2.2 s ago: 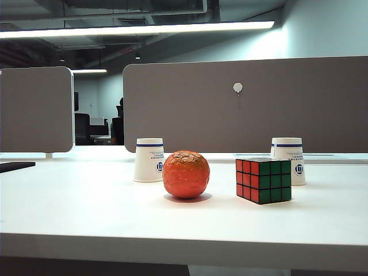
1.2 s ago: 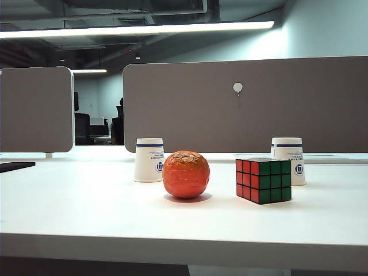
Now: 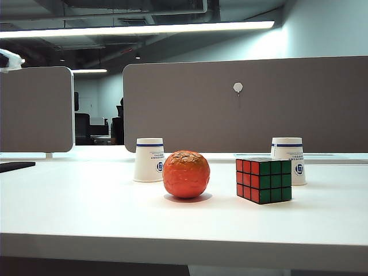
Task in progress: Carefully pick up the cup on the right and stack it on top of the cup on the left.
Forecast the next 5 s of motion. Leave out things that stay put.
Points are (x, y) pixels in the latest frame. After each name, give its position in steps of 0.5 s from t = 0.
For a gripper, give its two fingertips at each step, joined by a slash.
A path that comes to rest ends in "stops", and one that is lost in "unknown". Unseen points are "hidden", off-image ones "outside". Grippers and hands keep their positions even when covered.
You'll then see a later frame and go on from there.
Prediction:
robot's left gripper: outside (2, 59)/(2, 59) (0, 35)/(0, 35) (0, 32)/(0, 32) (0, 32)/(0, 32) (0, 32)/(0, 32) (0, 31)/(0, 31) outside outside stops
robot's right gripper: outside outside (317, 14)/(318, 13) (291, 77)/(293, 77) (289, 102)/(313, 97) (281, 104)/(320, 97) (276, 104)/(314, 101) (270, 117)/(306, 115) (277, 123)/(313, 120) (270, 122)/(304, 120) (270, 123)/(304, 120)

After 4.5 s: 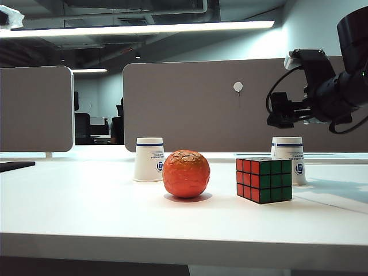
white paper cup with blue stripe: (288, 162) (288, 162) (288, 162) (288, 162) (287, 162) (285, 160) (271, 140) (233, 121) (179, 102) (153, 98) (152, 108)
robot's right gripper: (270, 122)/(304, 120) (270, 123)/(304, 120) (273, 134)/(301, 132) (275, 132)/(298, 130) (271, 145)/(302, 143) (275, 142)/(296, 141) (264, 122)/(283, 122) (239, 98)/(256, 99) (161, 65)/(179, 69) (142, 84)/(159, 87) (146, 92)/(164, 93)

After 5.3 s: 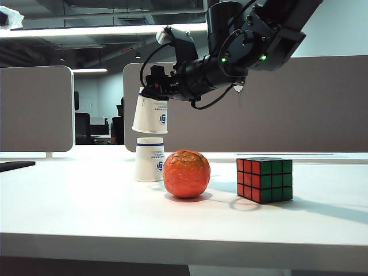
white paper cup with blue stripe: (152, 111) (152, 119) (149, 123) (151, 132) (152, 138) (150, 150) stops
robot's right gripper: (145, 94)/(162, 95) (145, 104)/(162, 105) (141, 107)/(159, 107) (143, 117)/(160, 118) (144, 121)/(161, 122) (140, 121)/(163, 122) (140, 107)/(164, 108) (177, 79)/(200, 80) (241, 47)/(265, 48) (276, 19)/(301, 20) outside

